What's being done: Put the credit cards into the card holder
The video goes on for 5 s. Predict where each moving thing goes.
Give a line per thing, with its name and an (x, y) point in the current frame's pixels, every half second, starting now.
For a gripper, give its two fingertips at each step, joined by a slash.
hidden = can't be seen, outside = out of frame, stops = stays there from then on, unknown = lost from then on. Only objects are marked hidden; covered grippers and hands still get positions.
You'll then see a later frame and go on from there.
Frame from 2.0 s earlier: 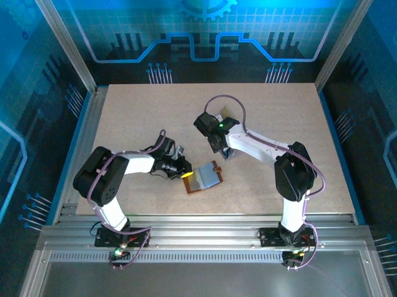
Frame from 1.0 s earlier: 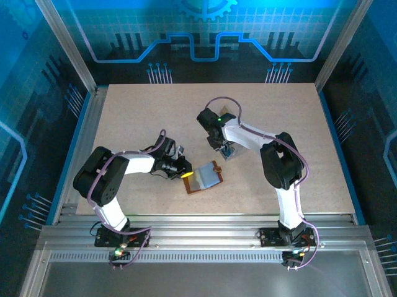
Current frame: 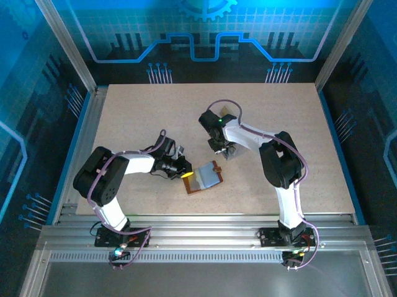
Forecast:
blue credit card: (227, 151) hidden hidden hidden (205, 173) (205, 173) (204, 173) (203, 175) (203, 176) stops
robot's left gripper: (191, 173)/(193, 172) (191, 173)/(193, 172) (194, 173)/(195, 173) (190, 175)/(192, 174) (186, 175)/(188, 174) stops
robot's right gripper: (223, 148)/(225, 146) (224, 145)/(224, 145) (223, 143)/(223, 143) (207, 167)/(207, 167) (207, 171)/(207, 171) (206, 171)/(206, 171) (205, 170)/(205, 170) (204, 172)/(204, 172) (205, 175)/(205, 175) stops

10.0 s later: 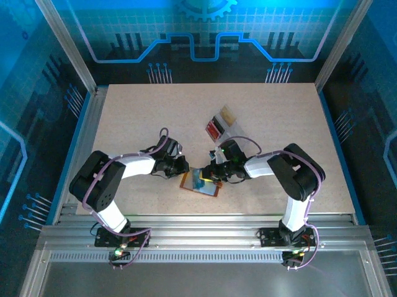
brown leather card holder: (201, 182) (203, 181) (204, 181) (205, 181) (205, 182) (205, 182) (204, 185) (206, 187) (206, 193) (206, 194) (207, 190)
blue credit card: (199, 179) (200, 179) (202, 179) (202, 180) (201, 181) (199, 181) (196, 183) (198, 186) (198, 191) (198, 193) (199, 189)
robot's left gripper: (187, 171)/(188, 171) (187, 173)/(188, 173) (188, 174)/(189, 174) (188, 175)/(189, 175) (189, 176)/(189, 175) (189, 176)/(190, 176) (189, 178)/(190, 177) (190, 179)/(190, 179) (190, 185)/(192, 184) (187, 187)/(190, 186) (185, 188)/(189, 188)
robot's right gripper: (201, 177)/(201, 177) (200, 177)/(203, 177) (200, 176)/(209, 176) (204, 177)/(210, 177) (205, 181)/(208, 181) (205, 181)/(205, 181) (201, 185)/(204, 185) (198, 186)/(204, 186) (208, 180)/(215, 178) (213, 186)/(215, 185) (211, 192)/(213, 192)

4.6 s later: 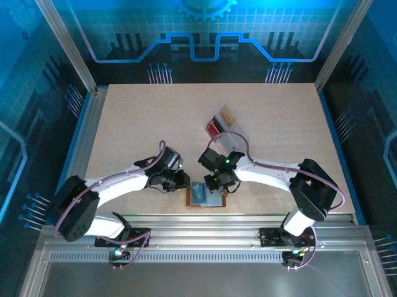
brown leather card holder: (206, 194) (208, 188) (209, 183) stops
blue credit card: (198, 193) (199, 187) (201, 182) stops
robot's left gripper: (186, 186)/(189, 185) (185, 190)/(189, 189) (189, 183)/(194, 182) (196, 176)/(198, 175) (191, 184)/(193, 183) (191, 185)/(193, 184) (193, 184)/(195, 184) (193, 185)/(195, 184) (187, 187)/(192, 186) (180, 180)/(188, 176) (179, 177)/(188, 173)
robot's right gripper: (213, 188)/(215, 187) (211, 190)/(213, 190) (212, 174)/(216, 173) (214, 171)/(221, 170) (215, 176)/(221, 174) (215, 177)/(220, 176) (216, 175)/(216, 175) (204, 174)/(206, 174) (196, 178)/(202, 177) (189, 174)/(196, 173) (198, 167)/(204, 166)

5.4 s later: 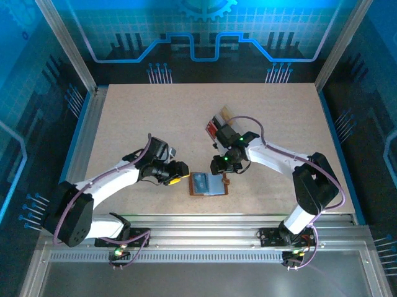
robot's left gripper: (180, 179)/(188, 175) (181, 181)/(190, 177) (183, 181)/(191, 177) (184, 182)/(191, 178) (175, 177)/(180, 173) (175, 177)/(180, 174) (175, 178)/(180, 174) (176, 176)/(181, 172) (183, 161)/(188, 157) (207, 136)/(210, 134) (220, 135)/(221, 133)
robot's right gripper: (215, 173)/(222, 172) (217, 184)/(228, 183) (207, 183)/(217, 182) (196, 181)/(206, 180) (187, 184)/(197, 184) (186, 185)/(196, 184) (188, 179)/(199, 178) (194, 174)/(206, 171) (222, 140)/(237, 136) (229, 142)/(241, 136) (230, 143)/(240, 137)

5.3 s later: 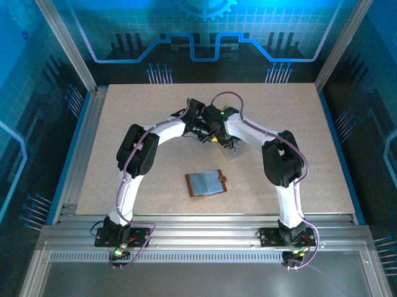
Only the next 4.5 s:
black and gray credit card: hidden hidden hidden hidden hidden hidden (220, 125) (221, 138) (221, 159) (217, 171)
robot's left gripper: (221, 138)/(223, 136) (222, 138)/(223, 137) (222, 138)/(224, 137) (222, 138)/(224, 137) (222, 138)/(224, 137) (221, 141)/(222, 140) (217, 136)/(219, 133) (203, 144)/(208, 140) (182, 167)/(191, 165) (184, 181)/(193, 181)
robot's right gripper: (231, 142)/(239, 137) (233, 141)/(239, 137) (234, 139)/(239, 136) (234, 137)/(237, 135) (235, 135)/(236, 135) (233, 137)/(233, 137) (232, 134)/(232, 134) (230, 132)/(230, 132) (222, 158)/(222, 158) (216, 170)/(216, 170)

